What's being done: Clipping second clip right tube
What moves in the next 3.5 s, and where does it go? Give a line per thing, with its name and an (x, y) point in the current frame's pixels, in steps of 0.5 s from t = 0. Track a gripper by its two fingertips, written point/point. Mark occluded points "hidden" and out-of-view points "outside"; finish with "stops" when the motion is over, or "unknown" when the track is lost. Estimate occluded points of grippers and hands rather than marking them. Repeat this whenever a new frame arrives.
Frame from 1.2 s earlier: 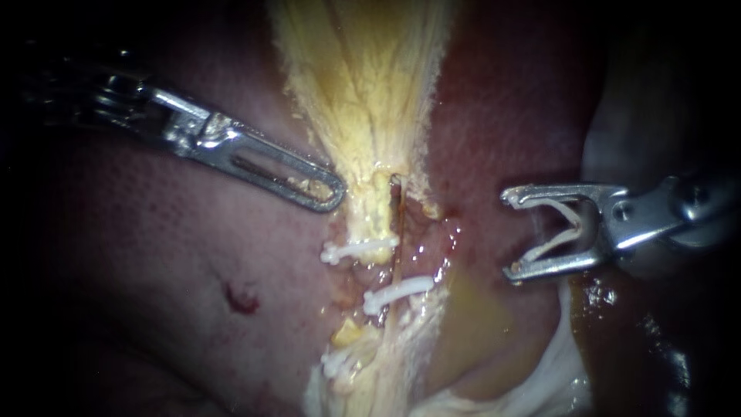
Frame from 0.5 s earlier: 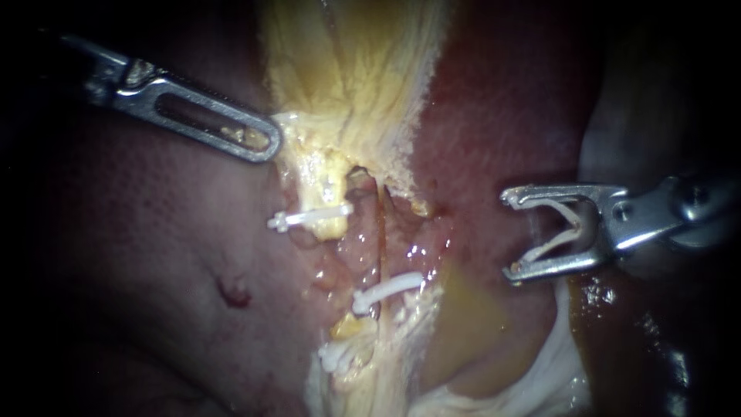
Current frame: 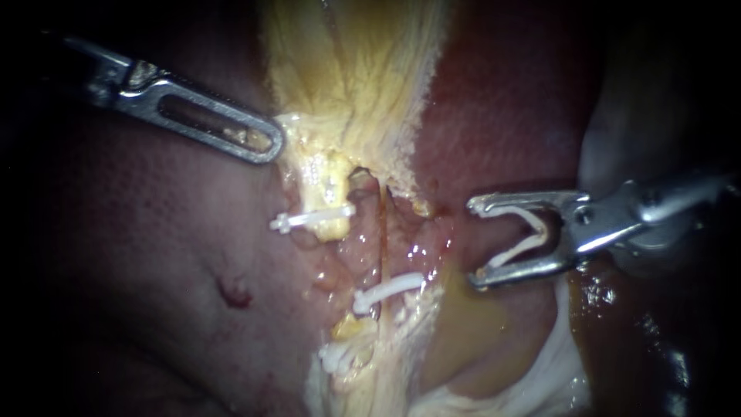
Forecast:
white surgical clip: (518, 233) (452, 266) (433, 259) (409, 268) (393, 276) (392, 300) (394, 314) (396, 315)
white surgical clip: (388, 291) (388, 291) (388, 291) (388, 291) (387, 297) (384, 309) (385, 314) (393, 316)
right gripper: (469, 204)/(472, 281) (411, 246)/(411, 310) (397, 239)/(395, 300) (371, 249)/(369, 308) (352, 259)/(356, 319) (347, 286)/(356, 346) (344, 301)/(356, 355) (346, 317)/(351, 331)

